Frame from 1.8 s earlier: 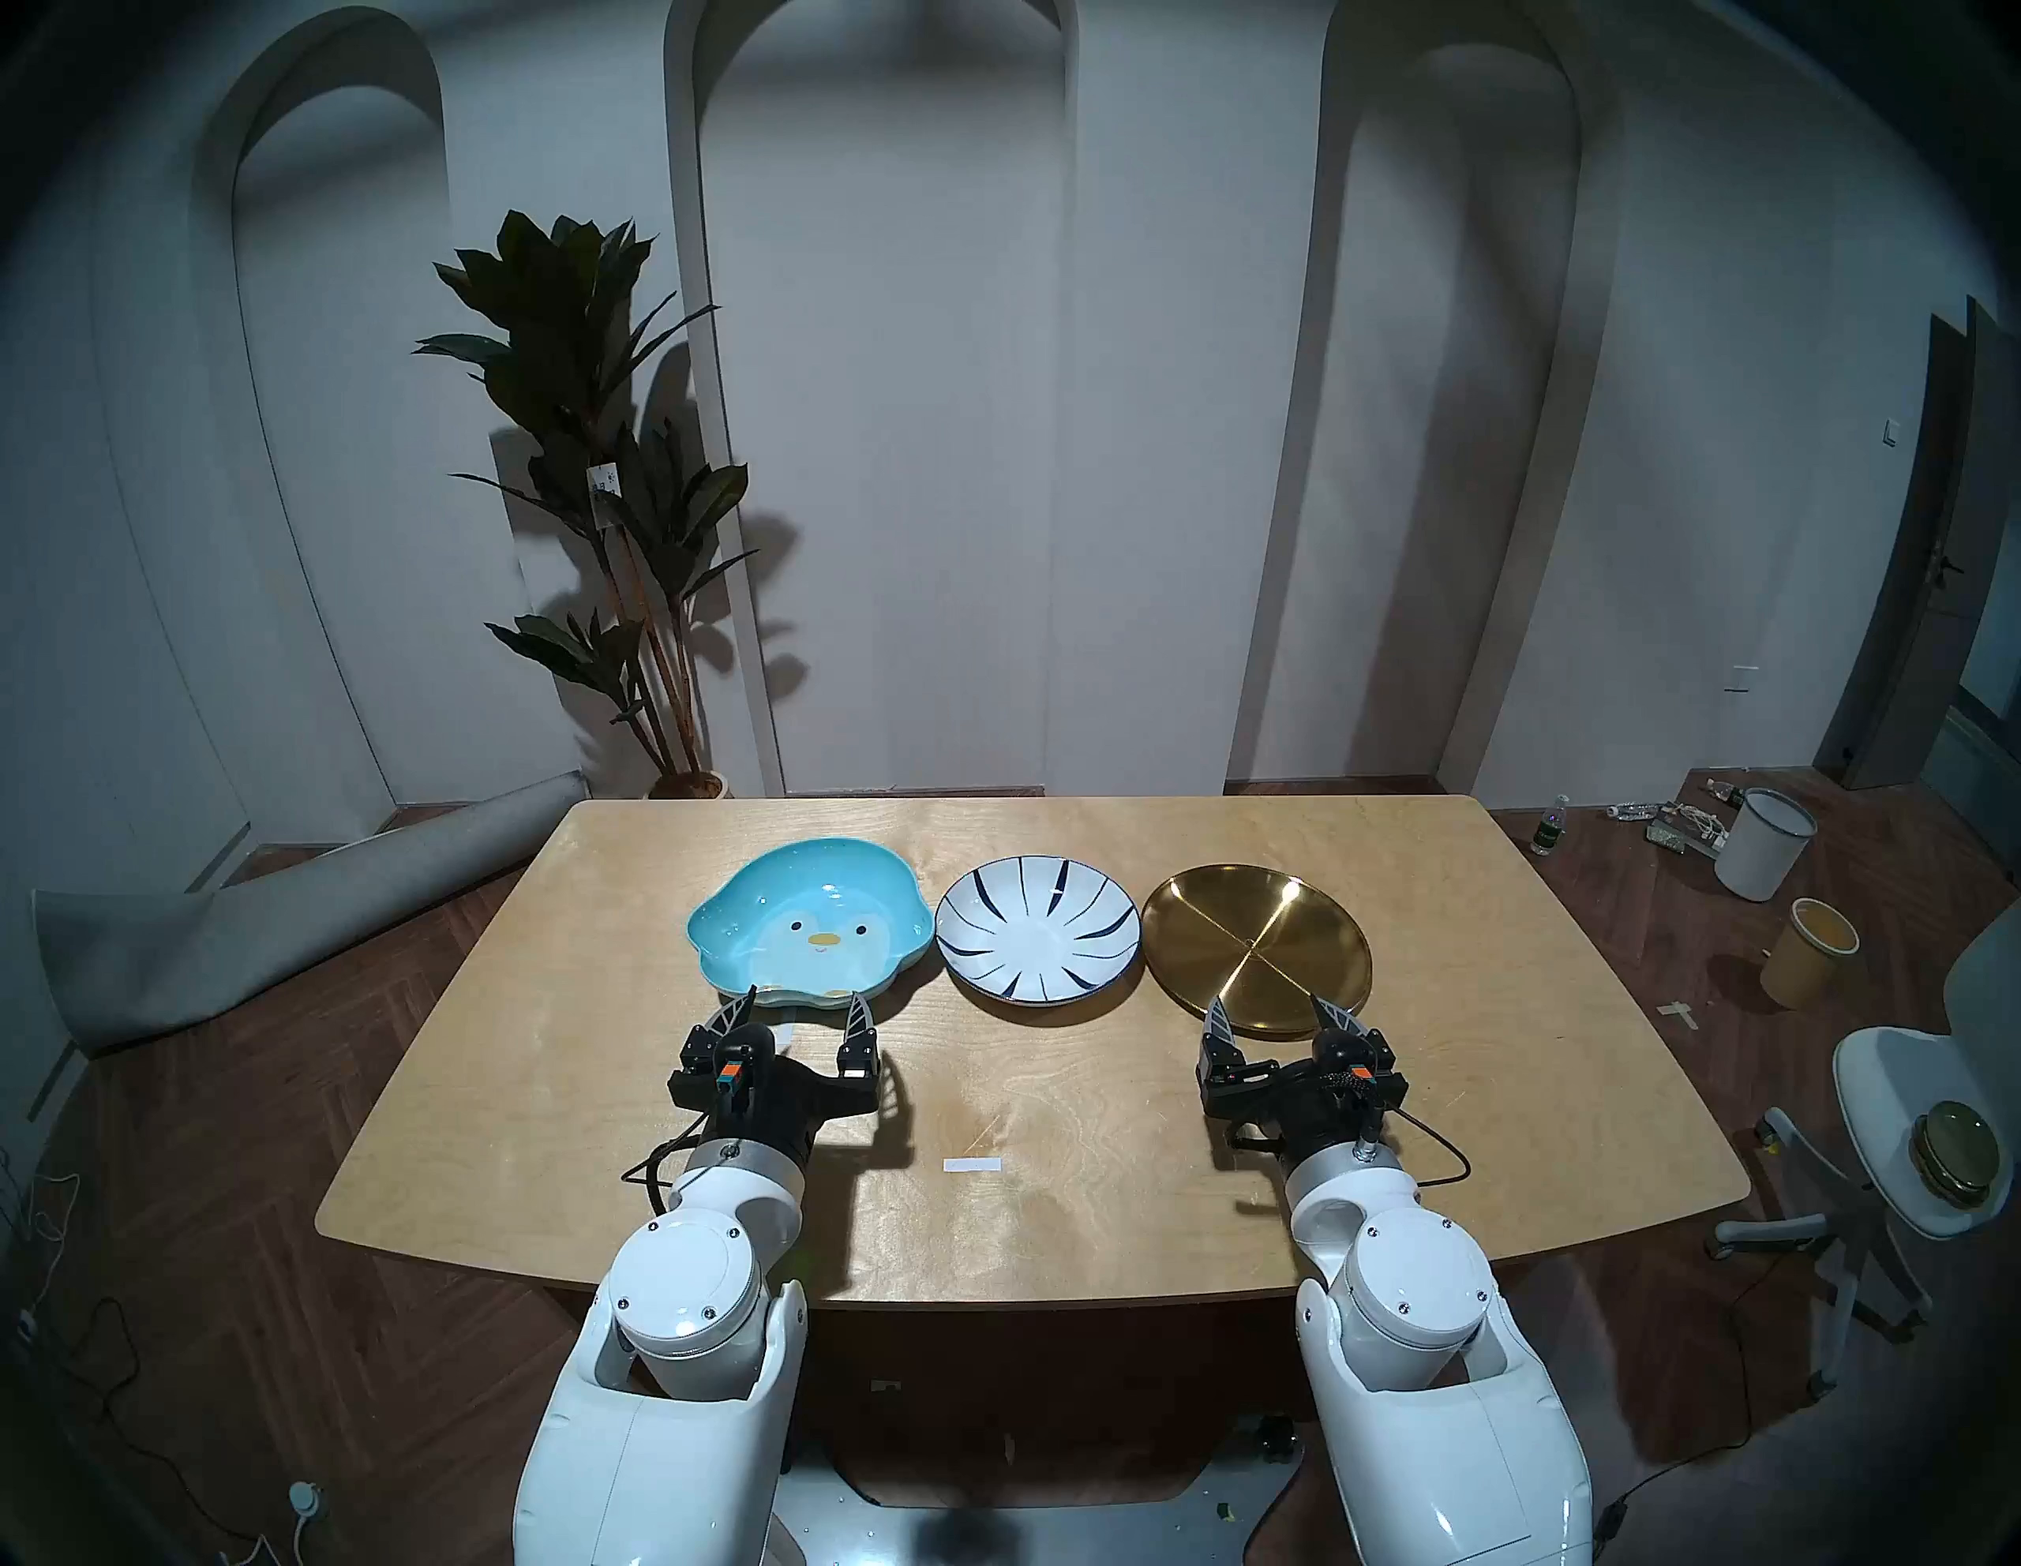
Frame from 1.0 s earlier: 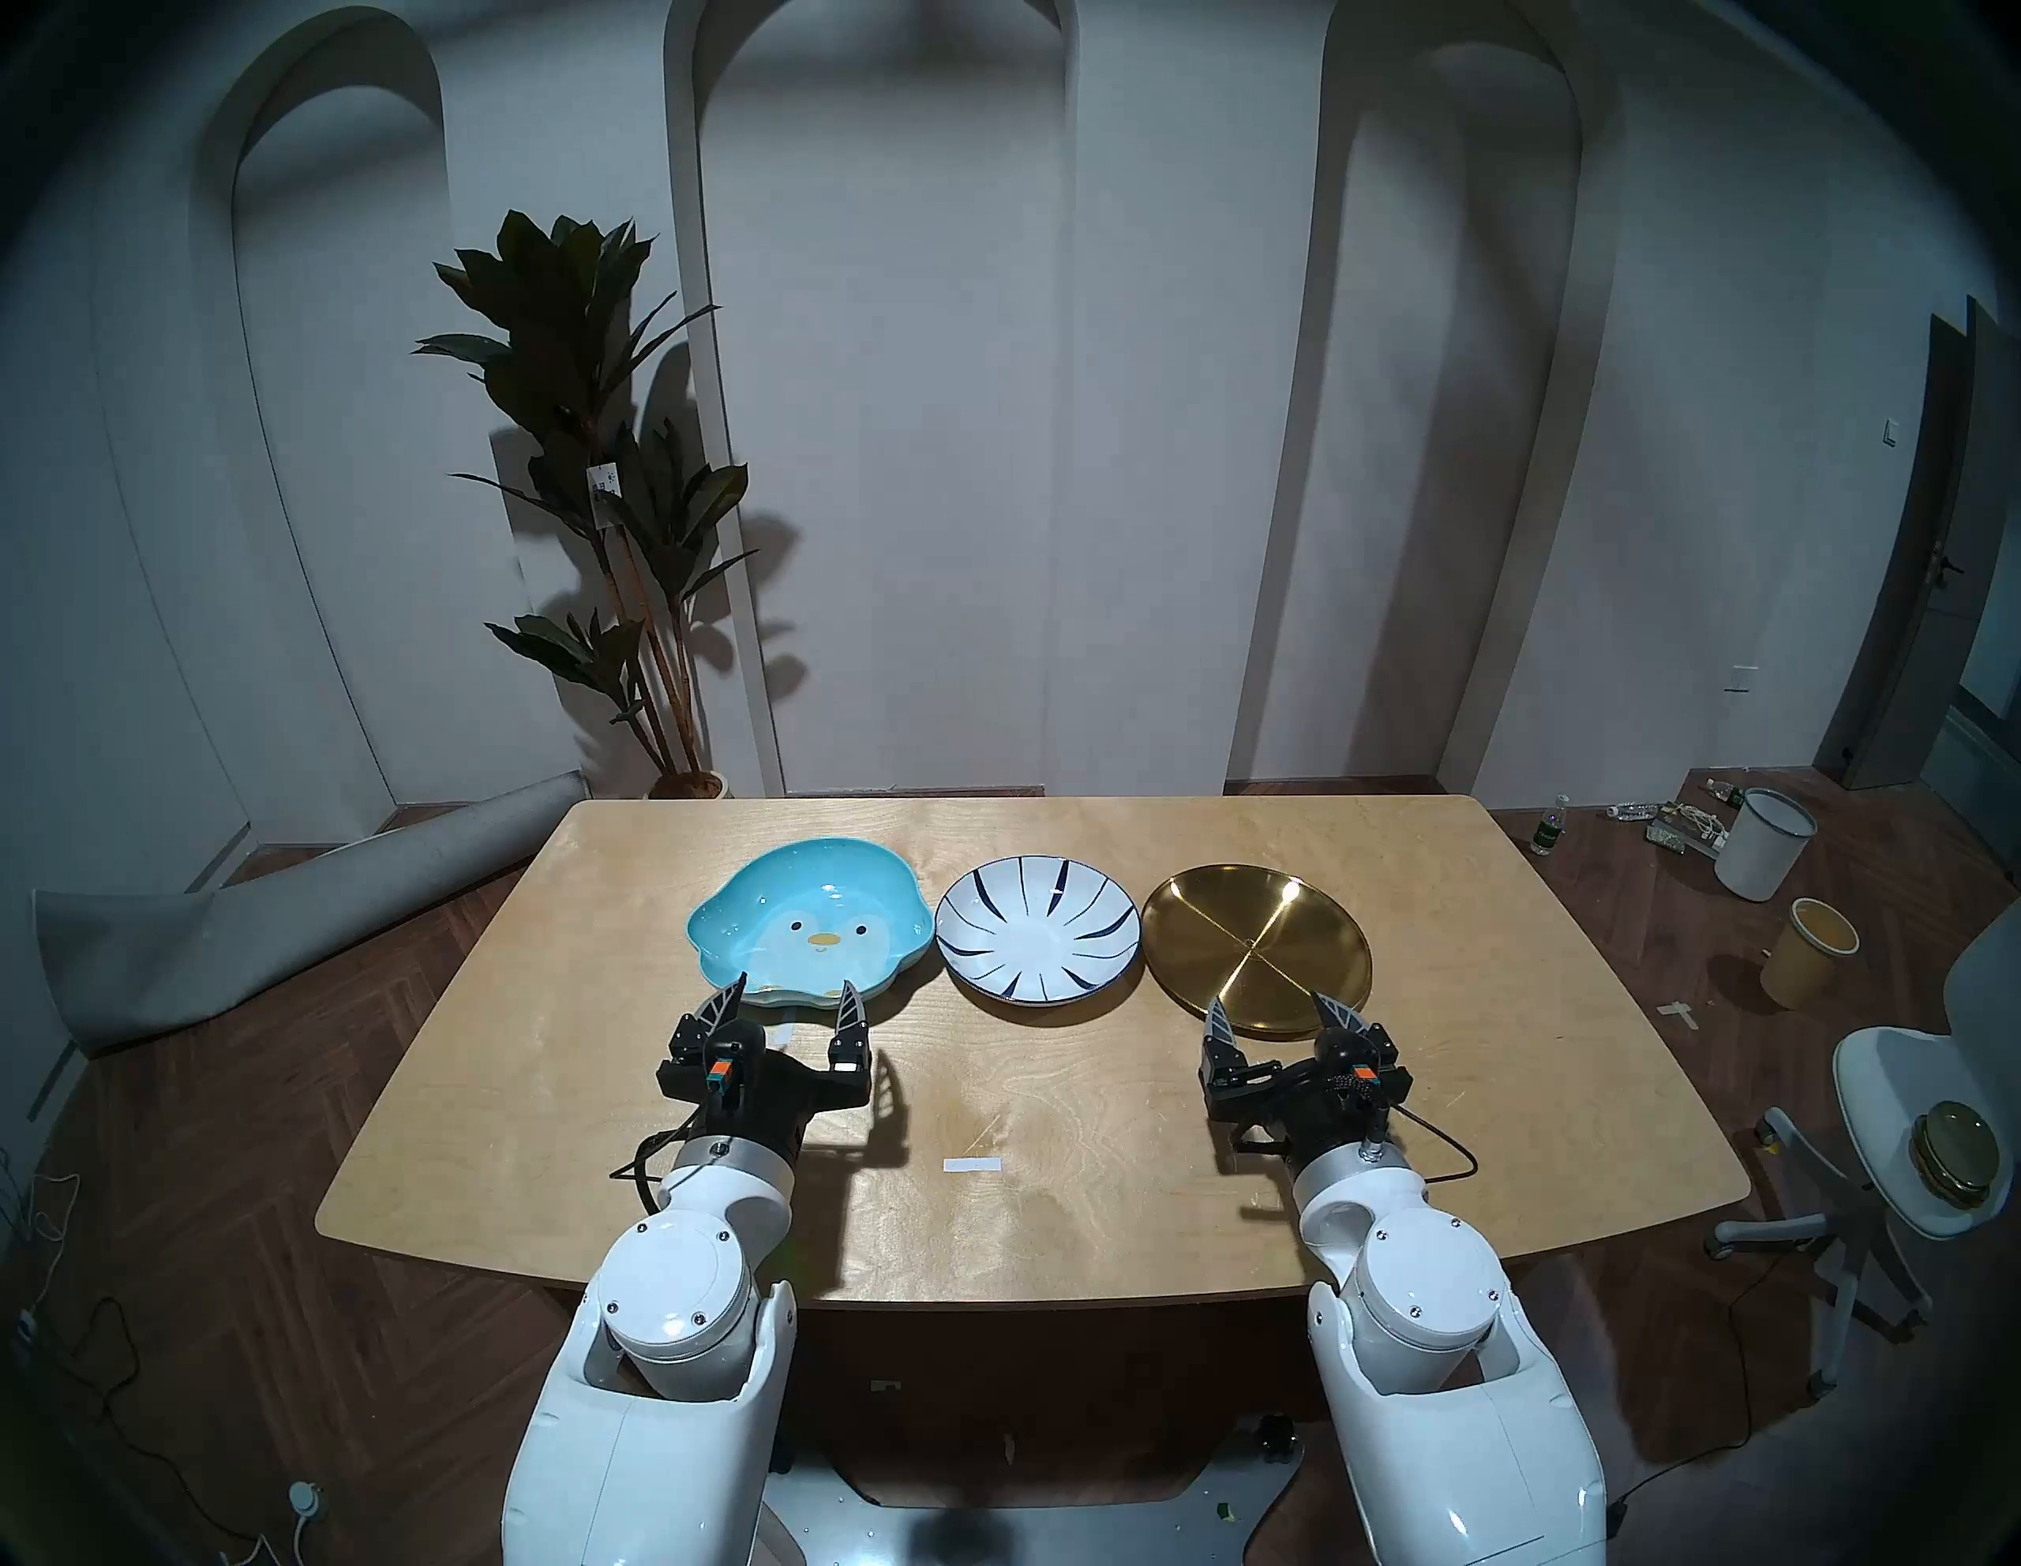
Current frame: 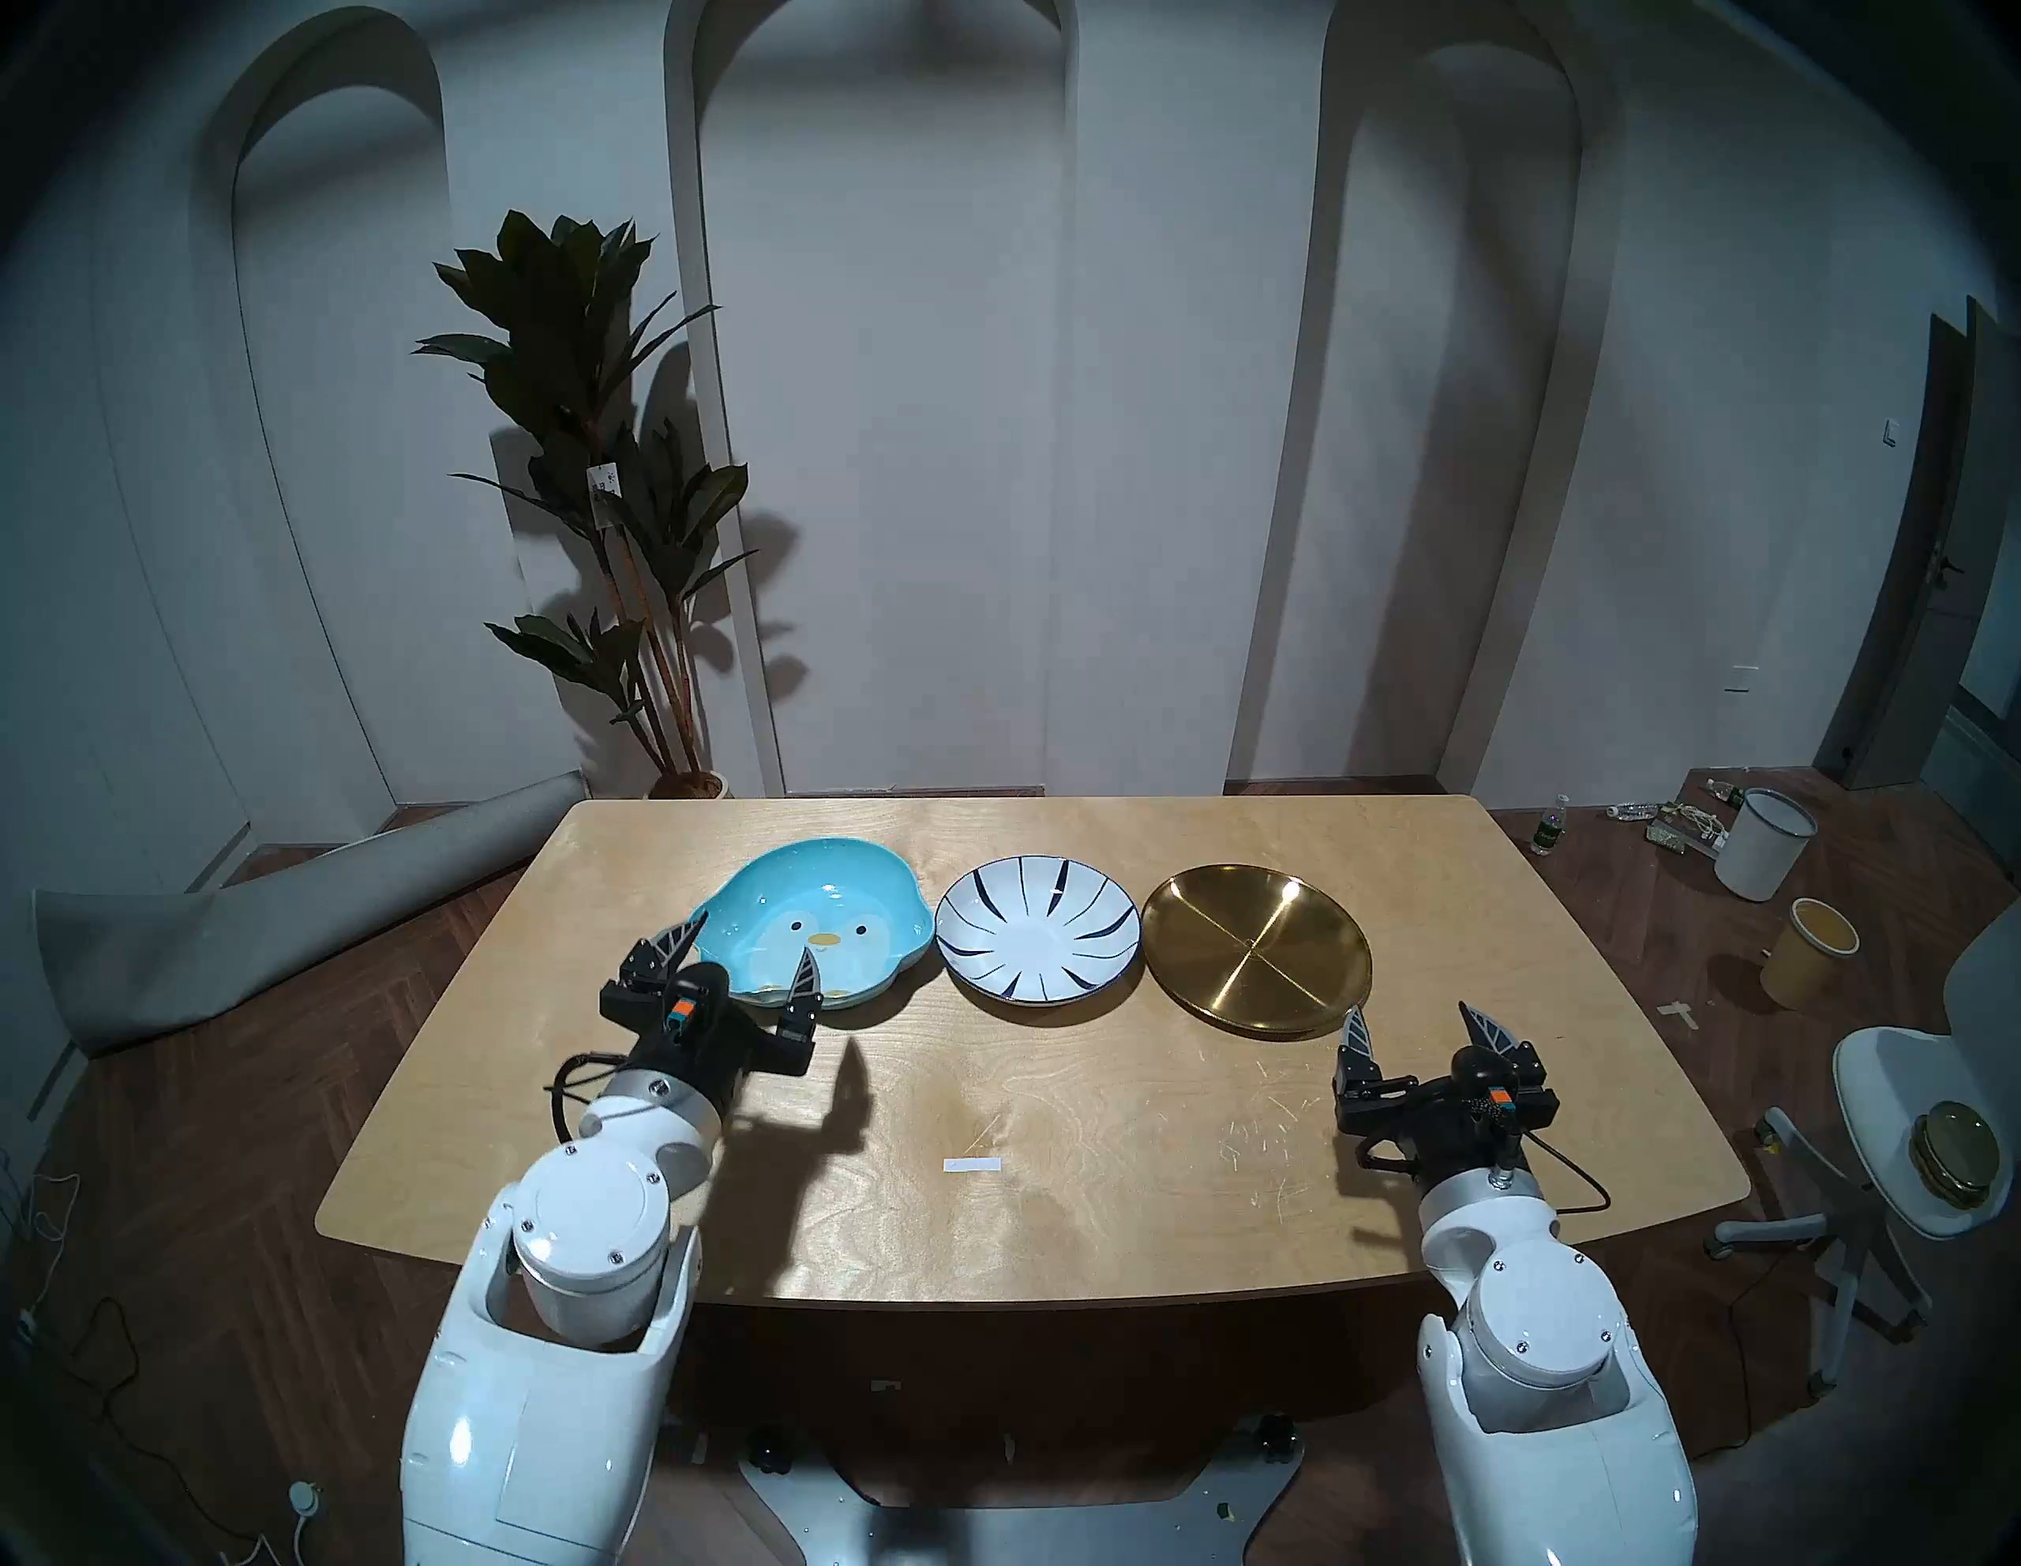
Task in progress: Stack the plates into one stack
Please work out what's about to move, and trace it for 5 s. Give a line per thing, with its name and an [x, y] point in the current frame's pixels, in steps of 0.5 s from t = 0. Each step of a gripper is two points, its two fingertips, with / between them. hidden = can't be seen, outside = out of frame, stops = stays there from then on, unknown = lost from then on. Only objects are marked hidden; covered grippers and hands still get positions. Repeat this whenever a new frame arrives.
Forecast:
robot's left gripper: [703, 935]/[799, 964] [637, 842]/[731, 881] [598, 884]/[691, 905] [632, 900]/[726, 901] [640, 881]/[733, 871] [648, 898]/[736, 880] [650, 935]/[736, 912] [649, 958]/[734, 934] [639, 989]/[724, 964] [667, 992]/[696, 984] [677, 989]/[683, 987]

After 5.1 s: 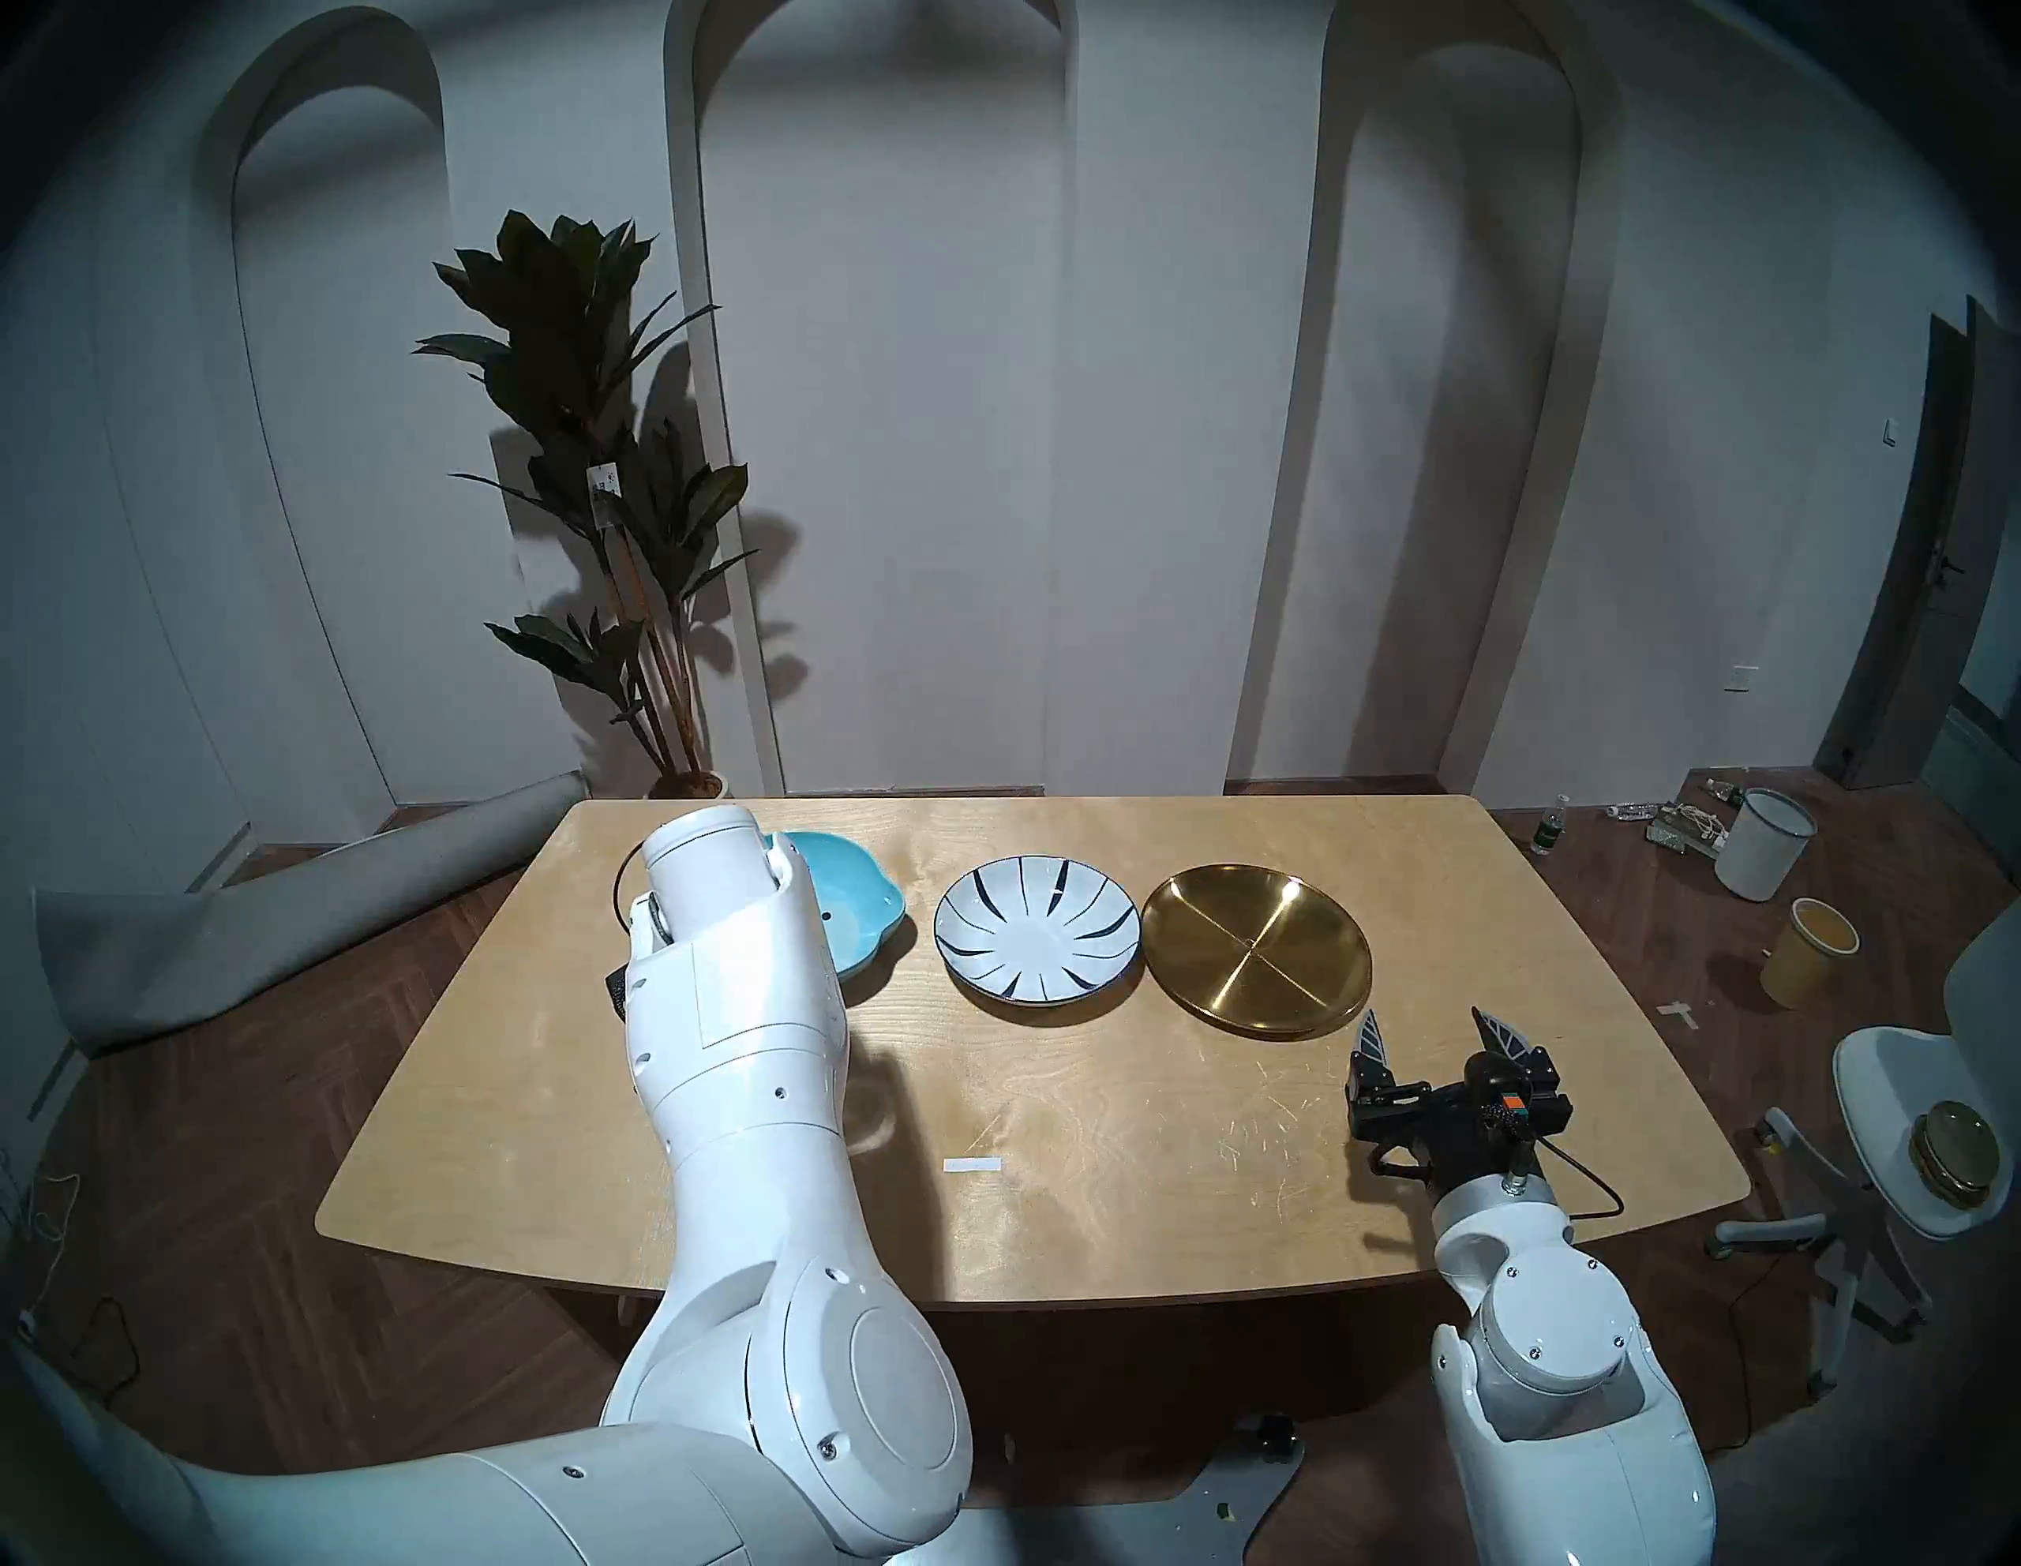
blue penguin plate: [786, 913] [786, 897] [789, 900] [773, 899] [774, 886] [790, 851] [809, 826] [839, 811] [880, 808] [921, 811] [964, 832]
robot's left gripper: [677, 988]/[682, 986] [674, 947]/[678, 946] [675, 924]/[678, 923] [654, 912]/[656, 911] [655, 910]/[658, 908] [672, 862]/[674, 860] [688, 837]/[690, 835] [720, 828]/[722, 826] [769, 833]/[771, 831] [800, 816]/[802, 814] [844, 843]/[846, 841]
robot's right gripper: [1459, 1006]/[1359, 1009] [1488, 1000]/[1386, 1003] [1607, 973]/[1501, 979] [1641, 982]/[1535, 997] [1591, 1007]/[1488, 1028] [1598, 1009]/[1497, 1034] [1624, 1004]/[1525, 1031] [1699, 984]/[1599, 1013] [1714, 991]/[1616, 1020] [1713, 1007]/[1617, 1038] [1725, 1007]/[1629, 1039]

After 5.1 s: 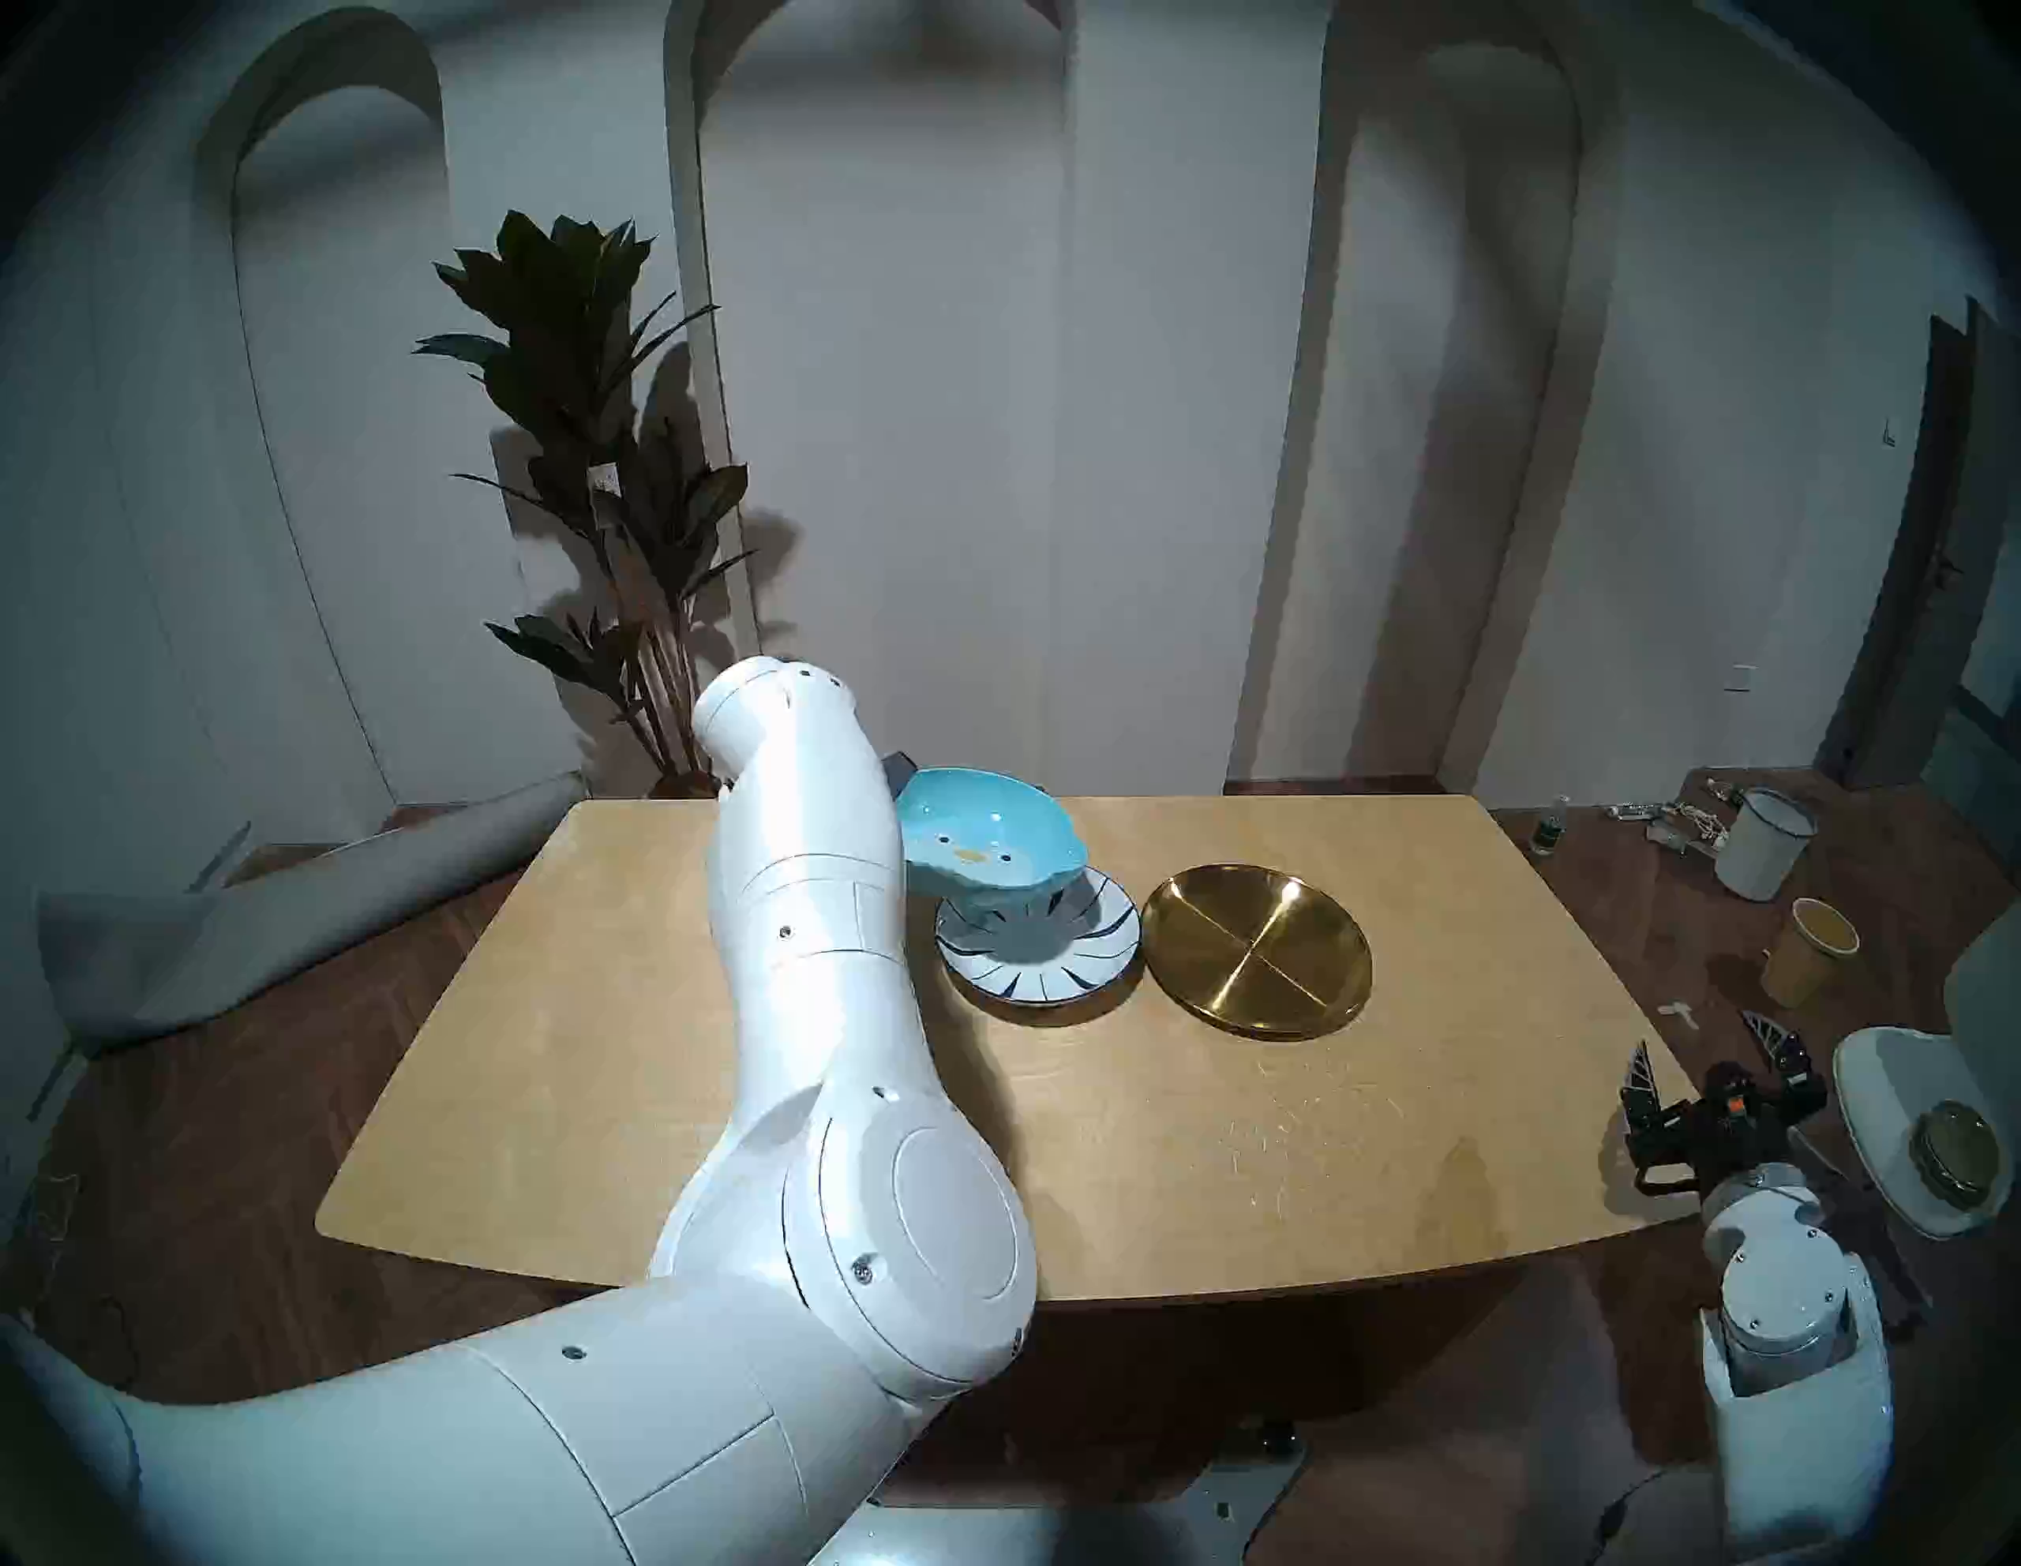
blue penguin plate: [973, 837] [1008, 835] [1044, 837] [1089, 859] [1140, 879] [1197, 887] [1264, 889] [1342, 896] [1470, 924] [1562, 926] [1550, 924]
robot's left gripper: [854, 849]/[855, 847] [893, 853]/[895, 851] [925, 845]/[927, 844] [967, 867]/[969, 866] [1018, 884]/[1020, 883] [1071, 884]/[1073, 882] [1130, 875]/[1132, 873] [1201, 868]/[1204, 867] [1323, 879]/[1326, 878] [1417, 874]/[1420, 873] [1429, 871]/[1432, 870]
robot's right gripper: [1729, 1005]/[1634, 1037] [1737, 1008]/[1643, 1040] [1736, 1020]/[1643, 1052] [1736, 1025]/[1644, 1058] [1736, 1029]/[1645, 1064] [1735, 1034]/[1645, 1068] [1735, 1035]/[1645, 1070] [1733, 1033]/[1644, 1068] [1712, 1033]/[1623, 1068] [1749, 1066]/[1659, 1101] [1851, 1058]/[1787, 1102]

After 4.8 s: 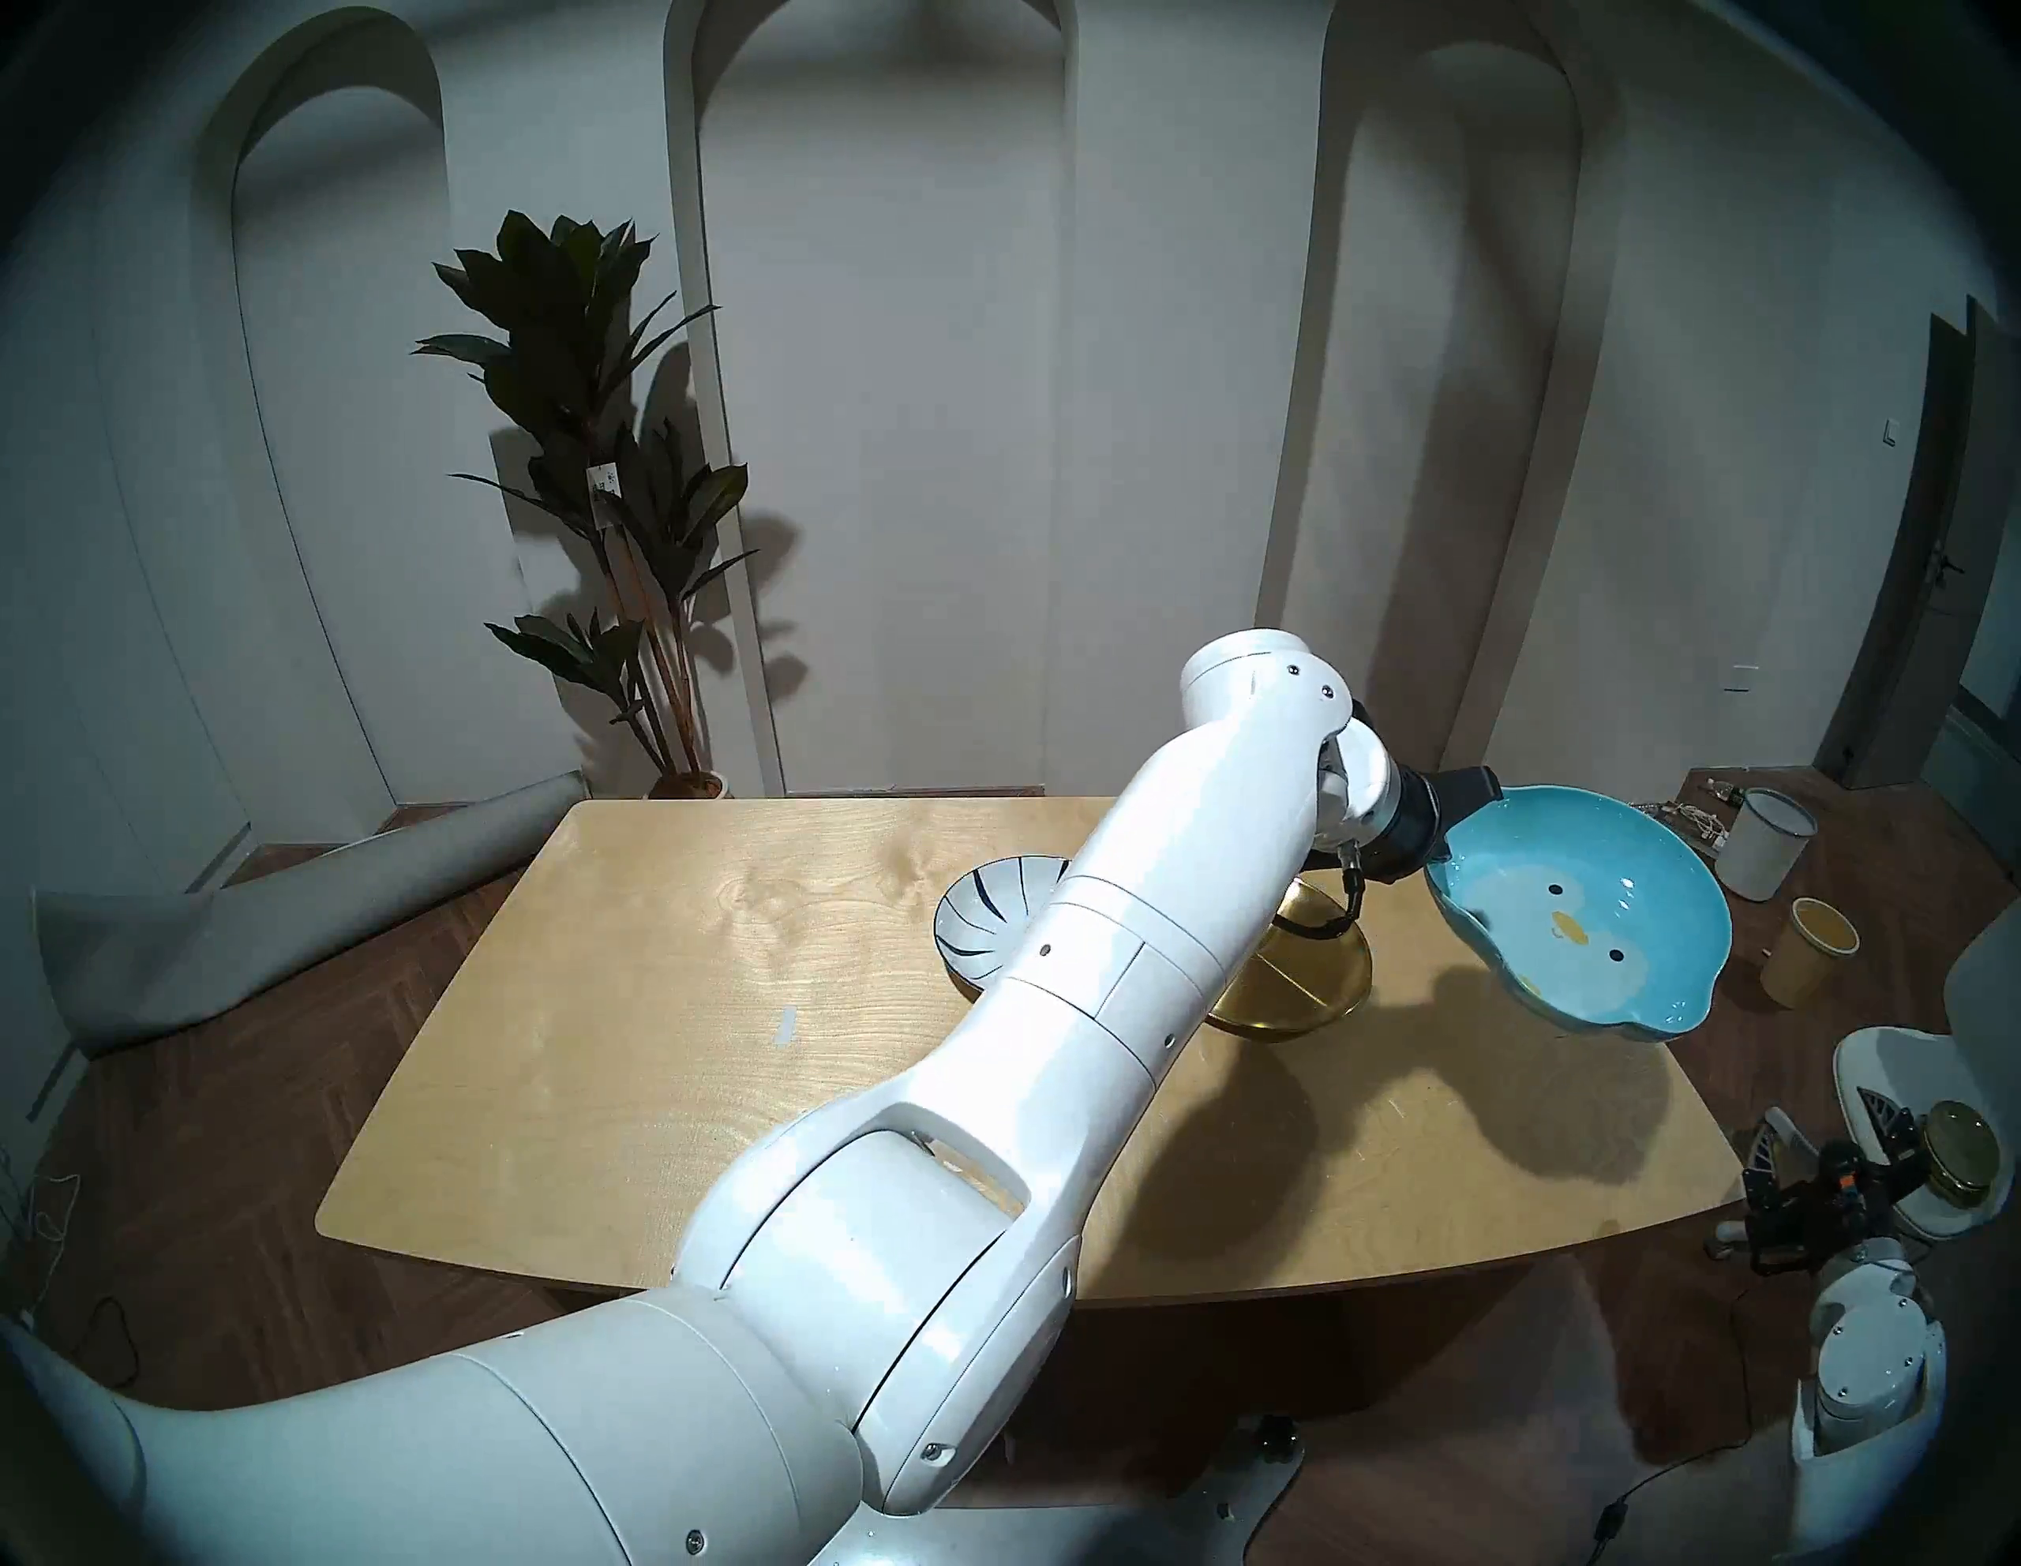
blue penguin plate: [1579, 909] [1506, 947] [1475, 920] [1477, 896] [1472, 882] [1408, 897] [1364, 894] [1342, 907] [1317, 920] [1302, 921] [1282, 925]
robot's left gripper: [1433, 855]/[1436, 855] [1380, 909]/[1383, 907] [1334, 890]/[1336, 889] [1337, 893]/[1340, 891] [1359, 858]/[1361, 857] [1288, 876]/[1290, 875] [1244, 874]/[1246, 873] [1220, 892]/[1222, 890] [1201, 899]/[1203, 898] [1189, 899]/[1191, 898] [1168, 897]/[1170, 896]
robot's right gripper: [1827, 1078]/[1750, 1117] [1854, 1050]/[1789, 1097] [1848, 1066]/[1780, 1117] [1839, 1077]/[1767, 1129] [1831, 1079]/[1755, 1130] [1821, 1075]/[1741, 1124] [1793, 1069]/[1709, 1117] [1784, 1053]/[1699, 1101] [1776, 1049]/[1691, 1097] [1761, 1037]/[1677, 1086] [1754, 1031]/[1670, 1079]

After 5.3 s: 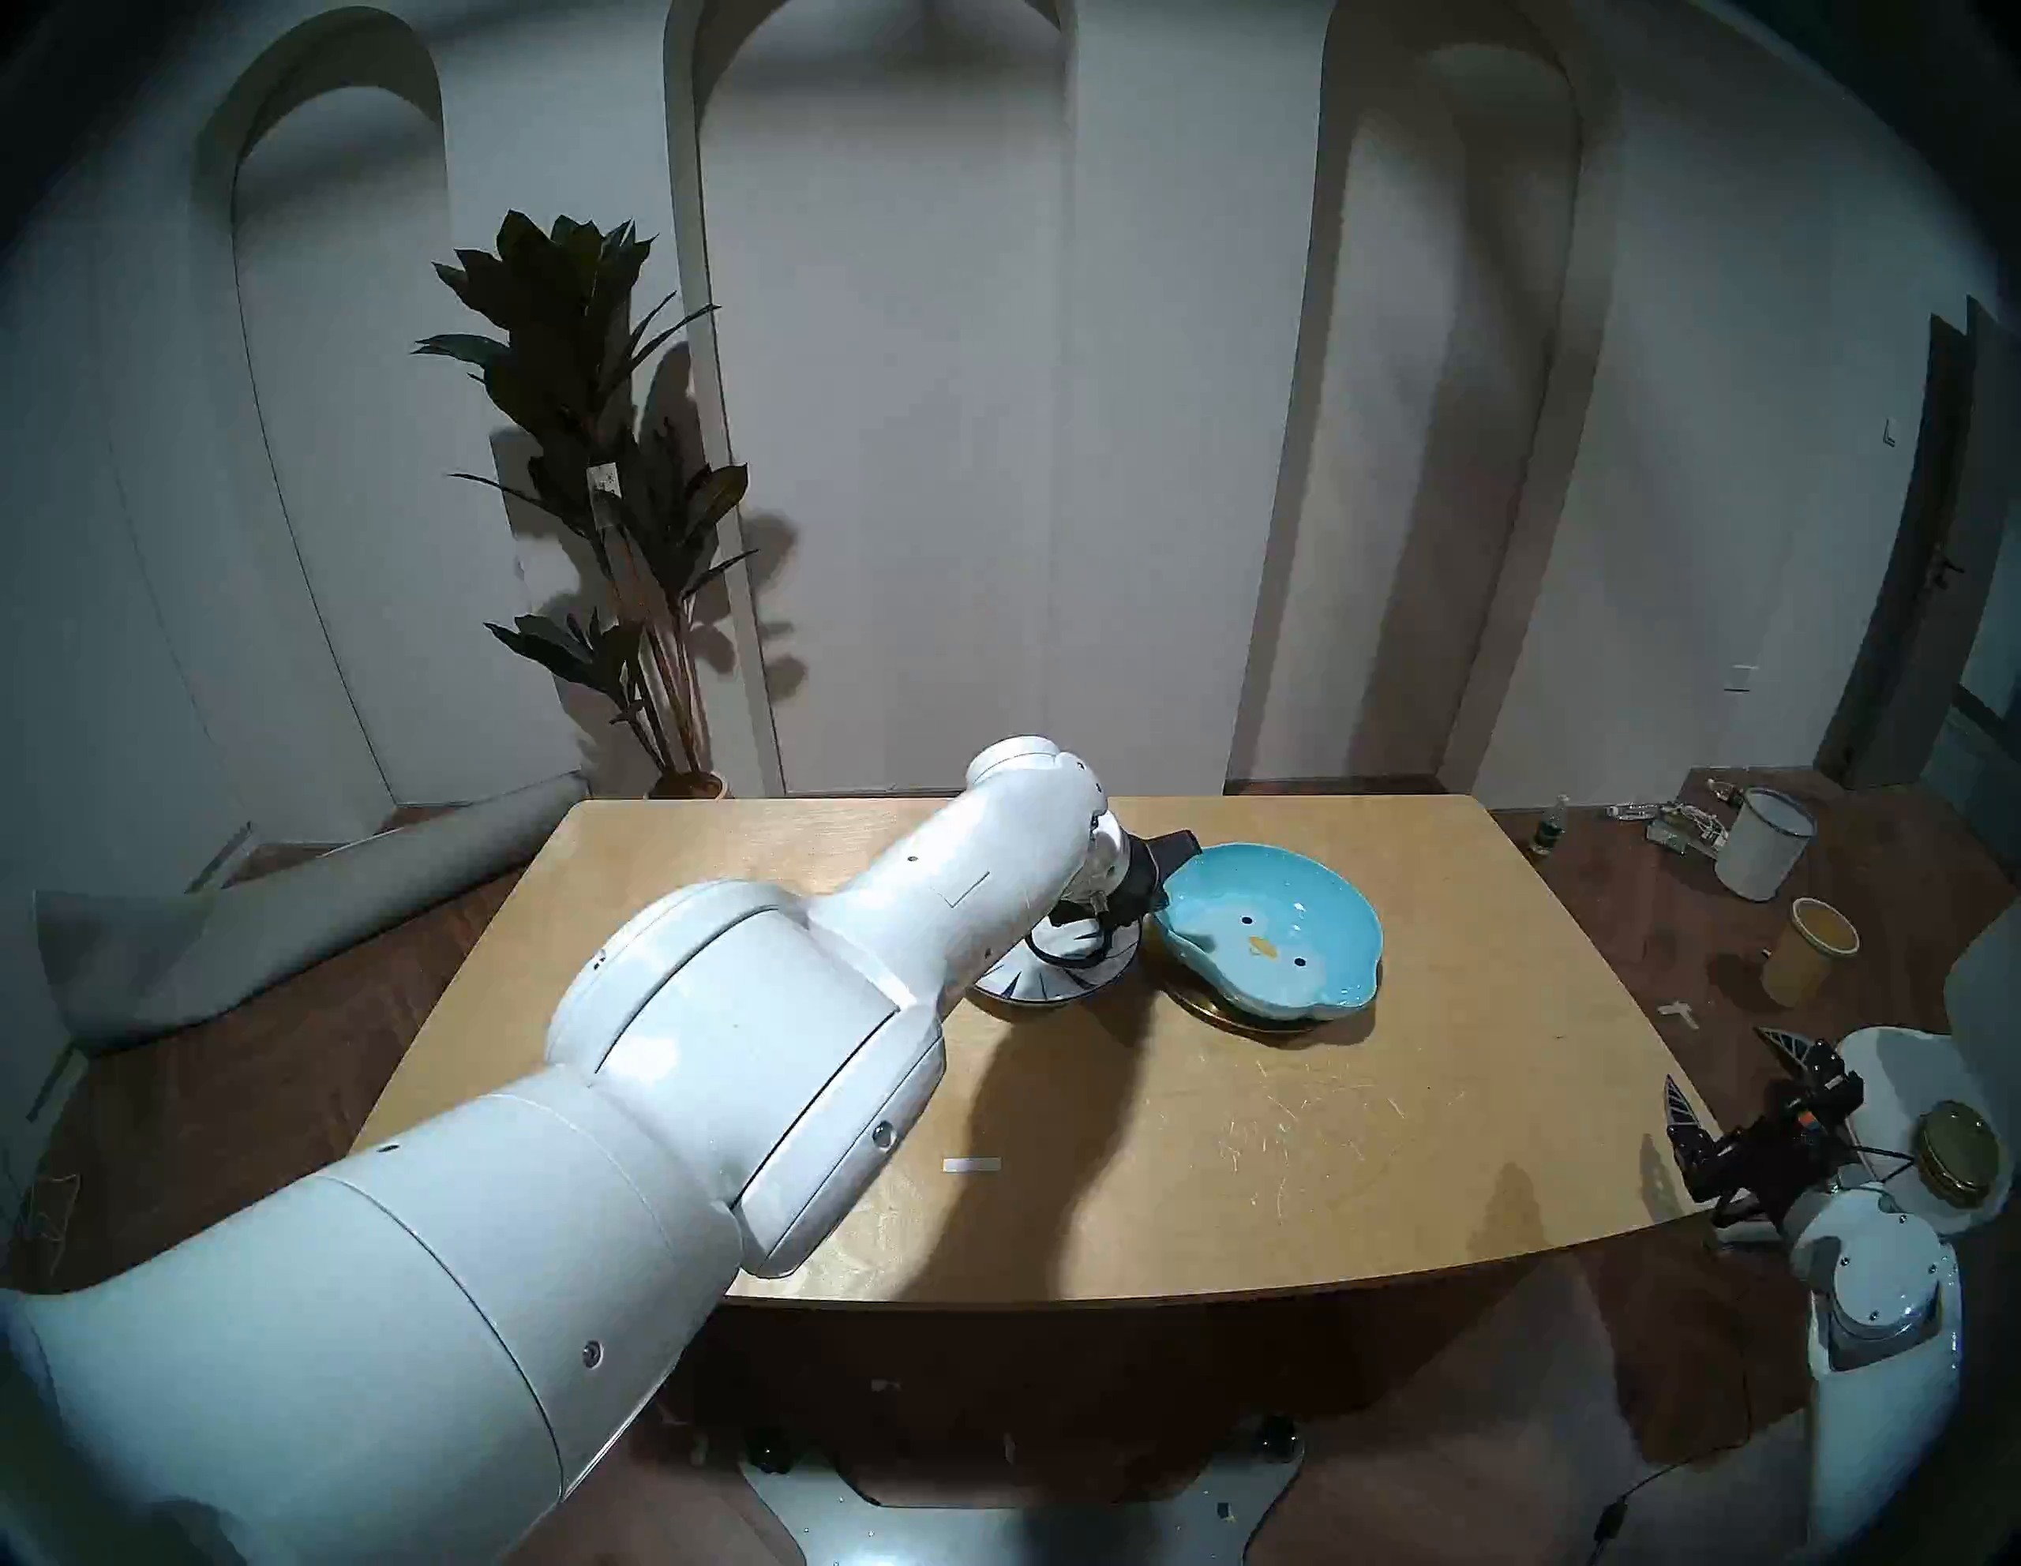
robot's left gripper: [1155, 906]/[1157, 904] [1142, 912]/[1199, 884] [1132, 901]/[1202, 868] [1137, 840]/[1204, 800] [1033, 715]/[1095, 669] [893, 683]/[953, 639] [756, 608]/[819, 563] [666, 587]/[734, 546] [636, 567]/[710, 532] [626, 564]/[708, 538] [621, 509]/[711, 503]
robot's right gripper: [1748, 1024]/[1664, 1072] [1746, 1015]/[1662, 1063] [1747, 1014]/[1663, 1061] [1744, 1014]/[1660, 1061] [1704, 1001]/[1619, 1049] [1624, 932]/[1540, 985] [1460, 881]/[1381, 940] [1309, 838]/[1228, 890] [1249, 828]/[1172, 844] [1276, 805]/[1221, 779] [1221, 840]/[1189, 791]

